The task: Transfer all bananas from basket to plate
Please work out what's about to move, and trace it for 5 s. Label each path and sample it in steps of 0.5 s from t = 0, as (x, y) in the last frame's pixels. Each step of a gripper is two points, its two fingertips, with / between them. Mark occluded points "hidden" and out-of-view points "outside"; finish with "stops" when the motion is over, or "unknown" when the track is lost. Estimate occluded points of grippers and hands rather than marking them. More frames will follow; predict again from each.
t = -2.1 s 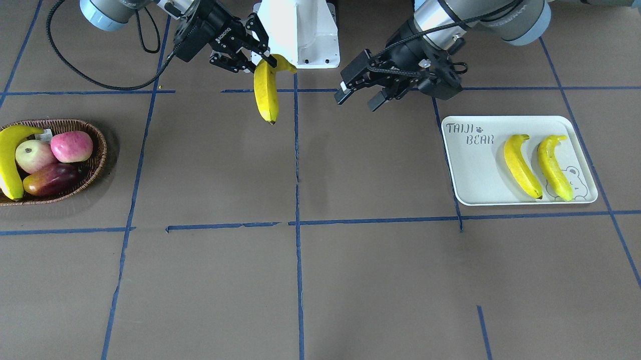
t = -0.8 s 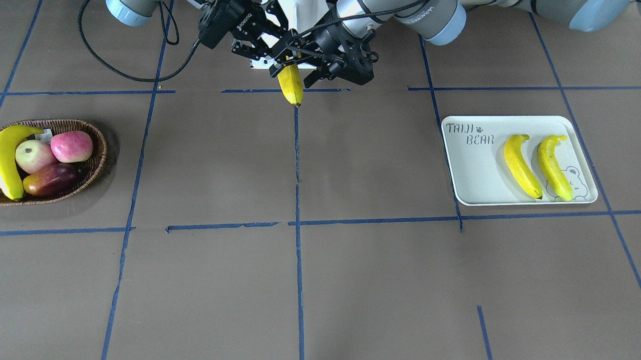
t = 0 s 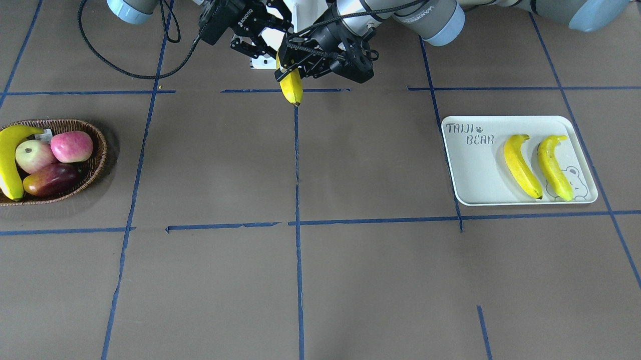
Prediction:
yellow banana: (290, 79) (354, 104) (418, 129) (482, 154) (495, 159) (502, 162) stops
robot's left gripper: (287, 82)/(276, 78) (305, 104)/(293, 102) (386, 161)/(376, 164) (485, 171)/(475, 175) (511, 168)/(500, 173) (512, 169)/(501, 174) (516, 160)/(486, 171) (498, 136)/(465, 146) (474, 129)/(441, 139) (469, 129)/(437, 139) (465, 128)/(432, 138)
robot's right gripper: (299, 42)/(283, 59) (299, 31)/(272, 59) (286, 36)/(259, 63) (278, 46)/(250, 71) (274, 50)/(247, 74) (270, 53)/(243, 77) (207, 89)/(175, 105) (89, 105)/(51, 118) (29, 106)/outside (19, 125)/outside (18, 134)/outside

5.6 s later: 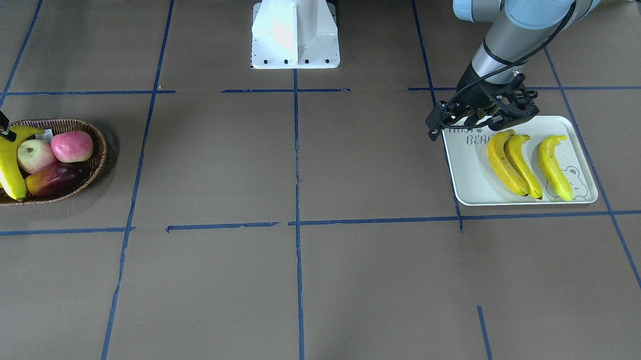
yellow banana: (11, 160) (10, 149) (43, 140) (151, 137) (238, 124) (279, 112) (287, 107) (289, 106) (290, 105) (294, 109) (302, 117)
robot's left gripper: (465, 128)/(432, 138) (465, 128)/(432, 138) (459, 128)/(425, 136) (414, 124)/(381, 129) (364, 117)/(337, 116) (331, 118)/(302, 116) (314, 120)/(284, 119) (305, 117)/(276, 116) (298, 119)/(274, 118) (289, 118)/(277, 116) (295, 124)/(284, 123)
robot's right gripper: (14, 138)/outside (6, 127)/outside (33, 114)/(17, 121) (148, 112)/(134, 119) (246, 98)/(232, 106) (283, 85)/(270, 93) (286, 82)/(273, 90) (287, 80)/(273, 88) (287, 80)/(273, 88) (287, 79)/(273, 88) (294, 63)/(262, 82)

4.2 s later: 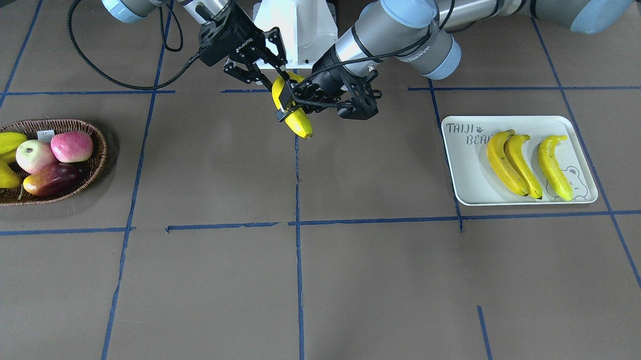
yellow banana: (290, 105) (298, 113) (307, 121) (393, 147) (454, 163) (468, 161) (482, 159) (485, 162) stops
robot's left gripper: (291, 119)/(276, 118) (291, 120)/(279, 118) (306, 136)/(294, 136) (380, 169)/(368, 172) (477, 177)/(466, 182) (497, 173)/(486, 178) (491, 171)/(480, 176) (486, 169)/(475, 174) (500, 162)/(472, 172) (542, 164)/(508, 171) outside/(602, 152)
robot's right gripper: (287, 80)/(273, 88) (291, 73)/(269, 86) (294, 60)/(262, 80) (290, 54)/(258, 76) (284, 60)/(252, 79) (278, 64)/(246, 83) (215, 90)/(181, 106) (119, 125)/(80, 139) (62, 138)/(16, 151) outside outside

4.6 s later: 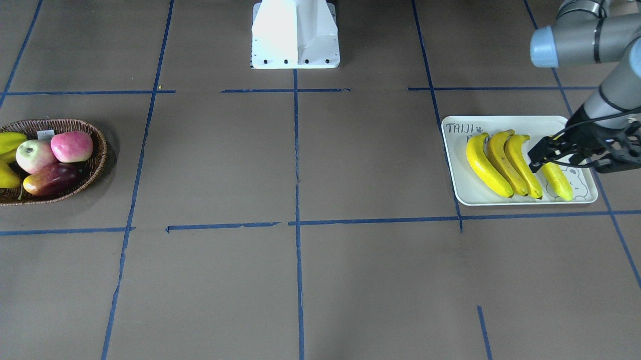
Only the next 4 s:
robot's left gripper: (568, 164)/(531, 169) outside/(621, 144) outside outside stops

